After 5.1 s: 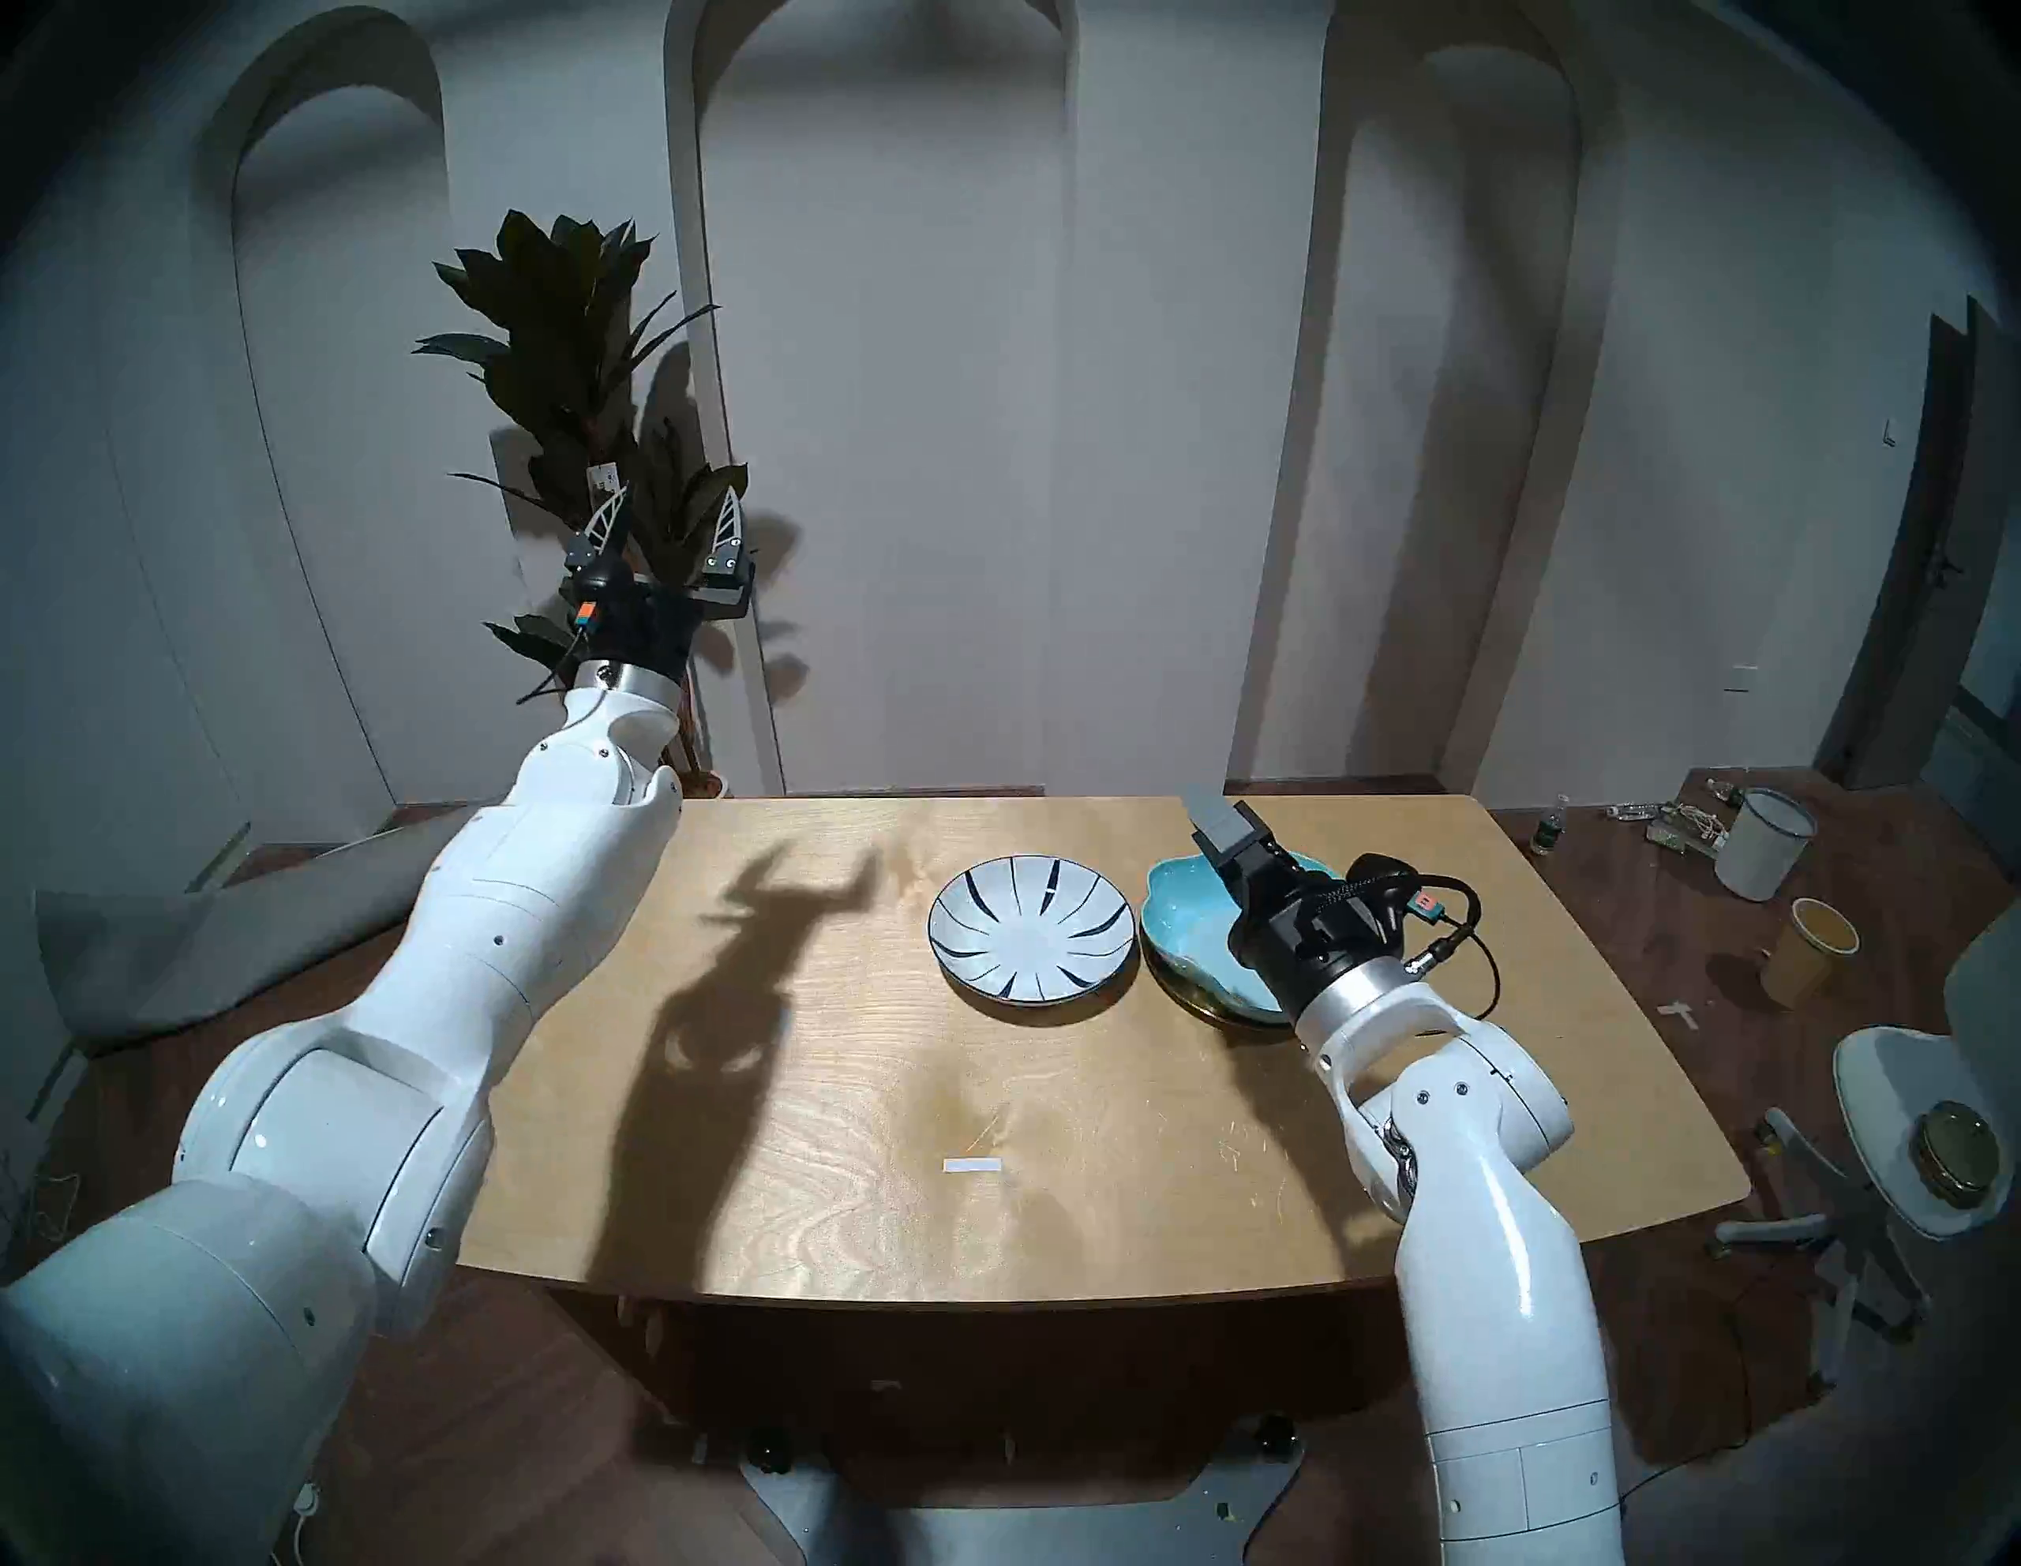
robot's left gripper: [623, 486]/[715, 490] [661, 480]/[746, 516] [670, 536]/[744, 575] stops
robot's right gripper: [1197, 839]/[1170, 786] [1129, 867]/[1124, 795] [1105, 902]/[1117, 815] [1126, 907]/[1143, 811] [1135, 971]/[1154, 872] [1116, 1000]/[1127, 901] [1097, 1006]/[1106, 909] [1072, 1023]/[1078, 929] [1056, 1021]/[1058, 931] [1053, 1012]/[1052, 925] [1048, 1007]/[1047, 922]

